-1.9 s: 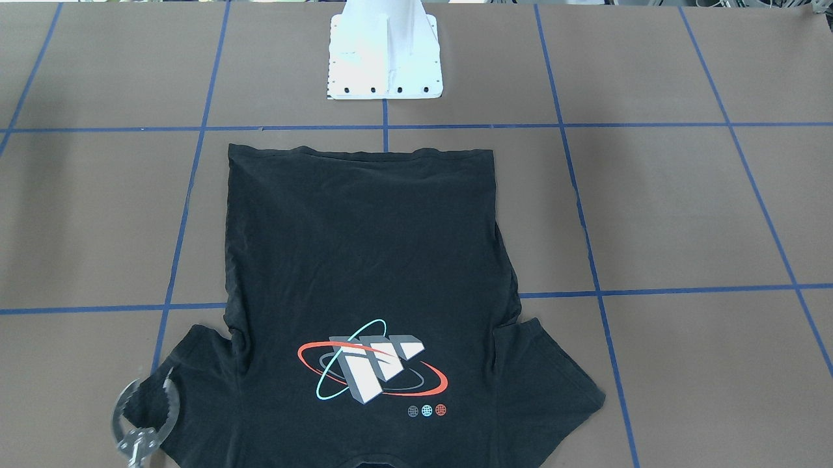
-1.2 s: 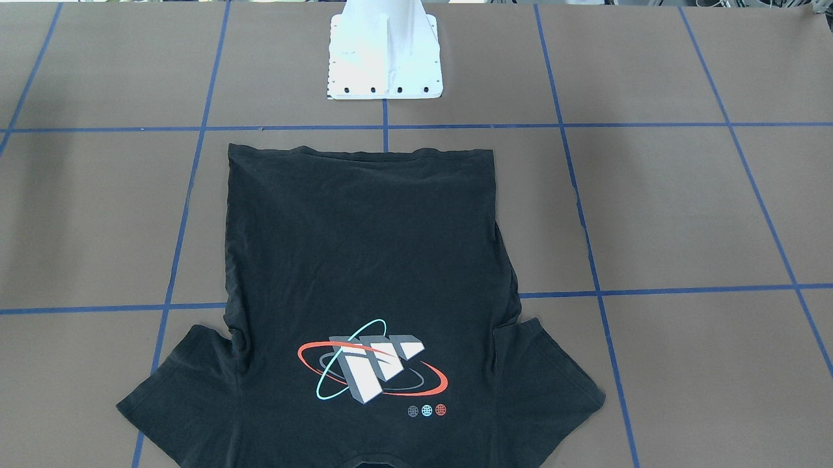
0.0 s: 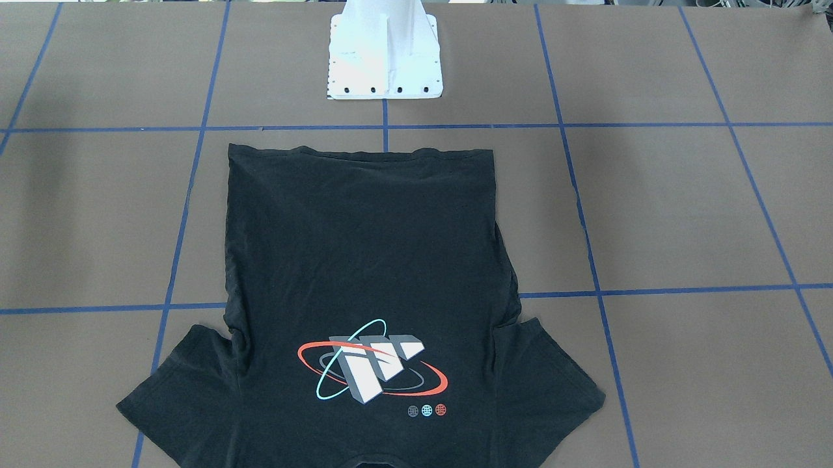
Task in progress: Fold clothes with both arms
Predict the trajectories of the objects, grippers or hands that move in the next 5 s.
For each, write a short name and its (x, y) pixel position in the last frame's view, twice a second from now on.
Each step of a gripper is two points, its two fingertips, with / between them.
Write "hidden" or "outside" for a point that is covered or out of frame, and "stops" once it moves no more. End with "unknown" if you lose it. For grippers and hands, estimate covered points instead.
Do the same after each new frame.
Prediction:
robot's right gripper: outside outside outside (12, 298)/outside (87, 369)/(34, 382) (132, 387)/(80, 402) (144, 389)/(95, 403) (149, 393)/(104, 406) (147, 400)/(106, 411) (134, 404)/(120, 408) (138, 407)/(137, 407)

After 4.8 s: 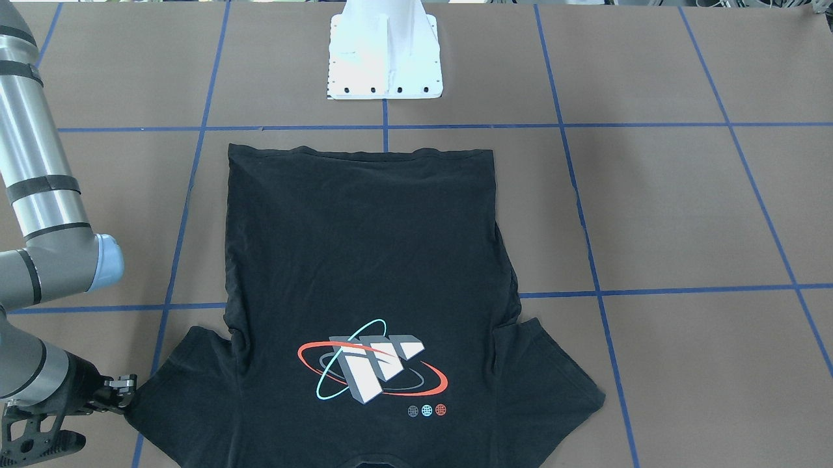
robot's left gripper: outside outside outside outside (803, 257)/(746, 237) (663, 303)/(614, 283) (640, 352)/(595, 335) (636, 375)/(604, 366) (621, 392)/(596, 386) (609, 394)/(587, 390) (598, 396)/(594, 396)
robot's right gripper: (127, 408)/(126, 408) (204, 392)/(203, 392) (284, 398)/(284, 398) (297, 405)/(297, 405) (310, 398)/(290, 398) (261, 326)/(215, 333) (208, 264)/(167, 275) (203, 259)/(162, 270) stops

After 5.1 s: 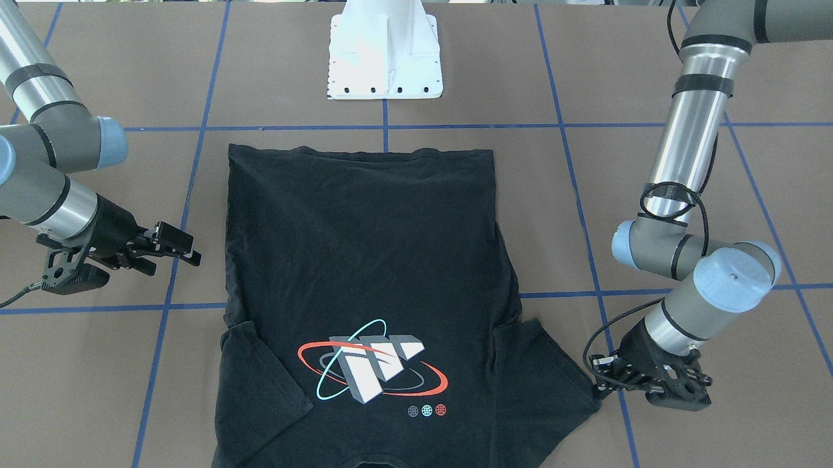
robot's left gripper: (596, 397)/(596, 396) (574, 400)/(574, 400) (492, 383)/(492, 383) (443, 377)/(442, 377) (454, 363)/(417, 362) (492, 315)/(447, 308) (508, 282)/(466, 271) (511, 274)/(469, 263) stops
robot's right gripper: (198, 261)/(157, 270) (197, 262)/(155, 272) (196, 264)/(155, 273) (197, 266)/(155, 275) (197, 259)/(155, 267) (215, 201)/(178, 202) (240, 163)/(205, 162) (249, 150)/(215, 148) (251, 145)/(219, 144) (242, 147)/(225, 146) (238, 144)/(237, 144)

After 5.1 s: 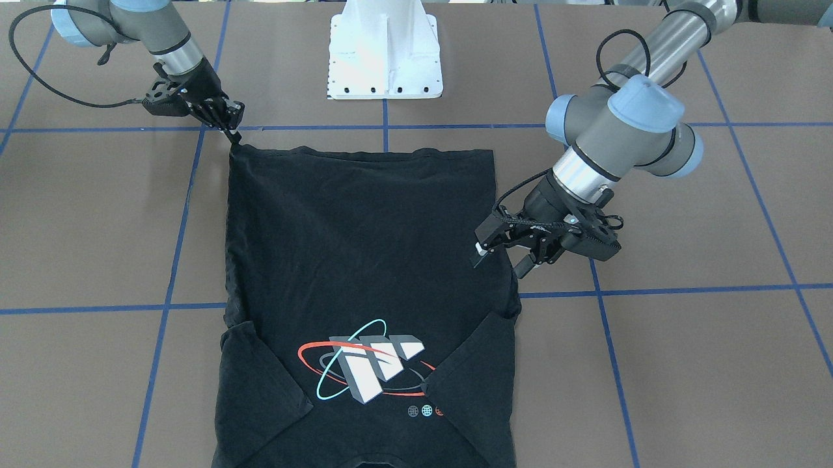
black printed T-shirt: (367, 312) (362, 310) (360, 308) (359, 307) (359, 307) (359, 307) (361, 299) (363, 291) (361, 276) (360, 264) (358, 257)
robot's left gripper: (515, 276)/(474, 265) (529, 259)/(490, 249) (537, 201)/(504, 195) (506, 158)/(477, 155) (495, 147)/(473, 145) (491, 148)/(475, 148) (485, 149)/(484, 149) (502, 126)/(502, 126) (500, 101)/(500, 101) (496, 74)/(496, 74) (499, 91)/(498, 91)
robot's right gripper: (238, 142)/(238, 142) (231, 126)/(231, 126) (227, 115)/(227, 115) (229, 115)/(229, 115) (230, 115)/(230, 115) (229, 116)/(229, 116) (228, 116)/(228, 116) (217, 111)/(217, 111) (208, 94)/(208, 94) (195, 72)/(195, 72) (188, 89)/(188, 89)

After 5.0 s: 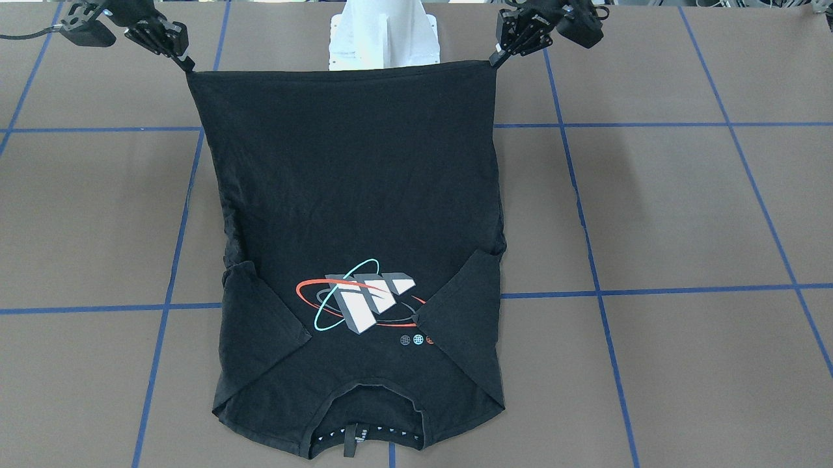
black printed T-shirt: (358, 256) (359, 286) (360, 316) (363, 334) (367, 341) (371, 348) (371, 348) (371, 348) (371, 348) (371, 348) (362, 328)
robot's left gripper: (498, 89)/(498, 89) (524, 170)/(524, 169) (540, 263)/(540, 263) (532, 344)/(532, 344) (552, 389)/(551, 389) (588, 402)/(562, 409) (586, 393)/(549, 401) (584, 390)/(546, 397) (584, 388)/(547, 396) (591, 382)/(555, 390) (601, 373)/(566, 380)
robot's right gripper: (188, 87)/(187, 87) (180, 154)/(180, 154) (150, 252)/(150, 252) (167, 345)/(167, 345) (175, 387)/(173, 386) (200, 414)/(165, 395) (224, 351)/(183, 325) (238, 271)/(204, 254) (252, 249)/(221, 236) (253, 250)/(227, 238) (247, 245)/(243, 244)

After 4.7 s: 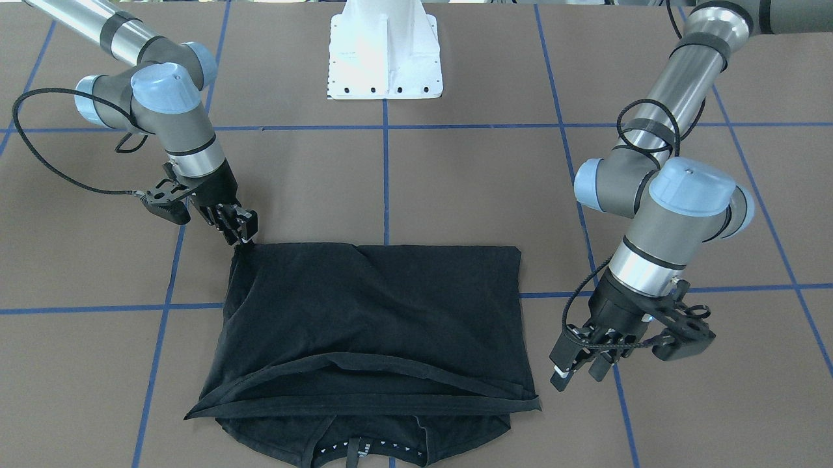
black printed T-shirt: (371, 348) (356, 314) (341, 279) (333, 252) (332, 231) (331, 211) stops
robot's left gripper: (593, 380)/(557, 387) (603, 369)/(568, 376) (597, 358)/(561, 362) (572, 305)/(539, 305) (515, 242)/(481, 241) (486, 224)/(453, 227) (489, 227)/(466, 230) (489, 227)/(469, 230) (482, 229)/(472, 230) (477, 230)/(477, 230) (483, 236)/(483, 236)
robot's right gripper: (251, 249)/(233, 241) (246, 240)/(246, 239) (238, 168)/(238, 168) (295, 64)/(295, 64) (308, 54)/(287, 47) (292, 113)/(261, 104) (290, 190)/(257, 177) (285, 203)/(251, 188) stops

